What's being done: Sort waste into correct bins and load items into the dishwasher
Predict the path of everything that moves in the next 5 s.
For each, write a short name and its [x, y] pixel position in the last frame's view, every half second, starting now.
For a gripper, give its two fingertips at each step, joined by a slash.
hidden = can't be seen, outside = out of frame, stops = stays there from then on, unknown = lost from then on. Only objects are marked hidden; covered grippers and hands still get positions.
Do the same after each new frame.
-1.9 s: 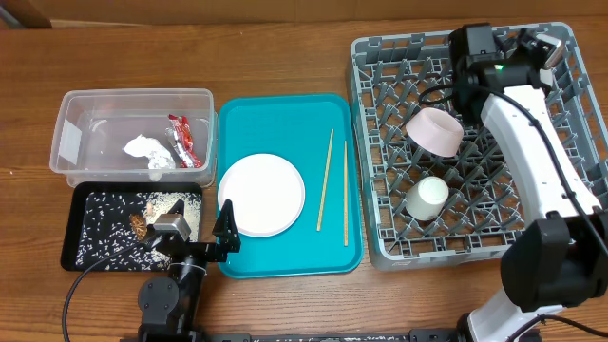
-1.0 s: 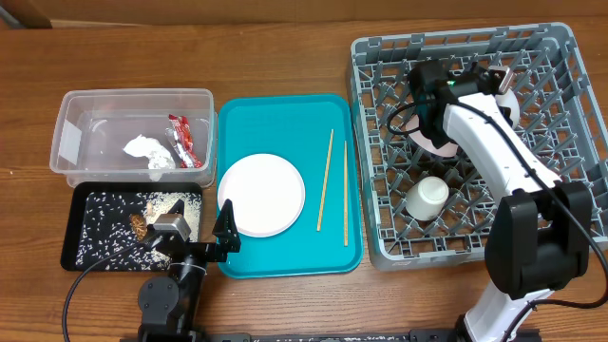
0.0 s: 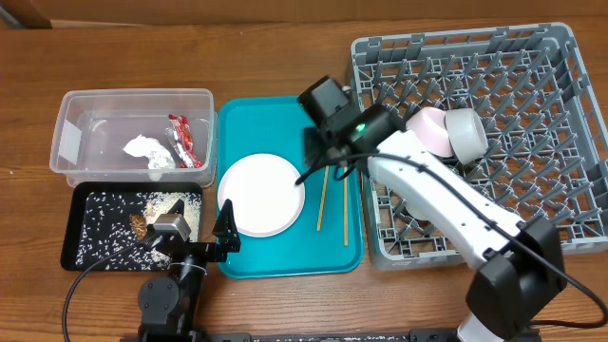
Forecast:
pale pink plate: [261, 195] [262, 196] [327, 145] [429, 63] [431, 66] [429, 72] [432, 91] [435, 93] [439, 102] [435, 106] [440, 94]
robot's right gripper: [308, 151]/[335, 150] [294, 193]/[305, 191] [323, 171]/[323, 171] [494, 94]/[494, 95] [468, 88]/[468, 88] [454, 92]/[462, 94] [414, 96]/[440, 98] [451, 85]/[451, 85] [511, 88]/[511, 88] [470, 96]/[490, 111] [474, 121]/[475, 122]

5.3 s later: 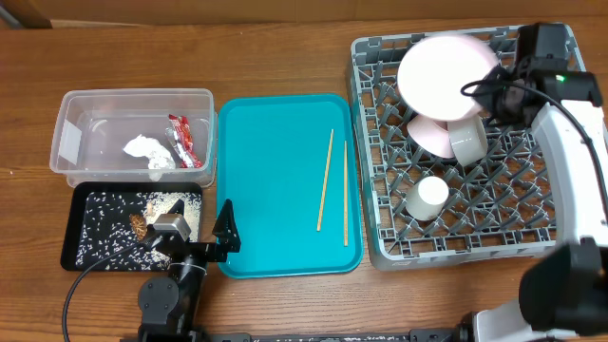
pale pink plate: [447, 77] [443, 74] [437, 74] [433, 84] [431, 85] [424, 89] [406, 96] [401, 97] [409, 97] stops
robot's right gripper: [492, 97]/[492, 97] [479, 77]/[479, 77] [466, 83]/[467, 83] [447, 87]/[463, 87] [471, 68]/[471, 68] [516, 75]/[517, 75] [455, 82]/[456, 82] [420, 91]/[421, 92] [333, 172]/[355, 173] [321, 188]/[332, 189] [328, 188]/[329, 188]

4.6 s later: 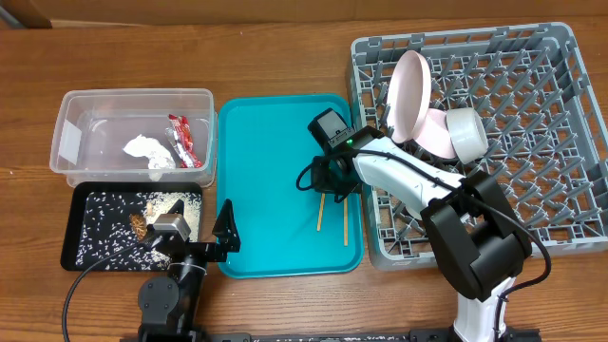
wooden chopstick: [325, 180] [333, 170] [376, 107] [384, 145] stops
wooden chopstick: [346, 193] [346, 193] [346, 193] [346, 193] [346, 193] [346, 193] [342, 193] [336, 195] [354, 158] [381, 104] [374, 150]
robot's right gripper: [323, 188]/[329, 188] [327, 179]/[327, 179] [378, 115]/[379, 115] [372, 145]/[386, 143] [328, 163]/[339, 159] [327, 189]/[343, 184] [336, 193]/[352, 188] [337, 195]/[338, 195] [334, 179]/[335, 179] [388, 113]/[388, 113] [366, 145]/[391, 142]

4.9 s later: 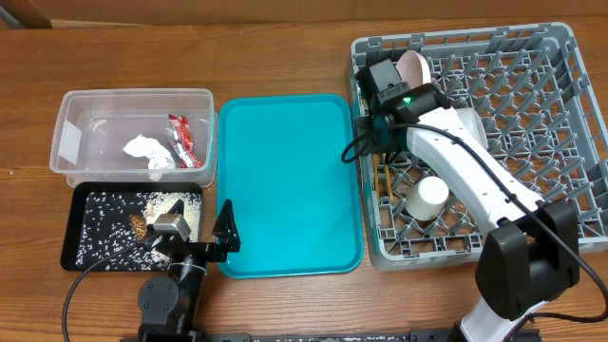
robot's right gripper: [366, 144]/[389, 140] [335, 146]/[373, 136] [332, 193]/[385, 167] [387, 129]/[455, 105] [413, 177]/[467, 162] [429, 200]/[477, 195] [419, 200]/[463, 191] stops

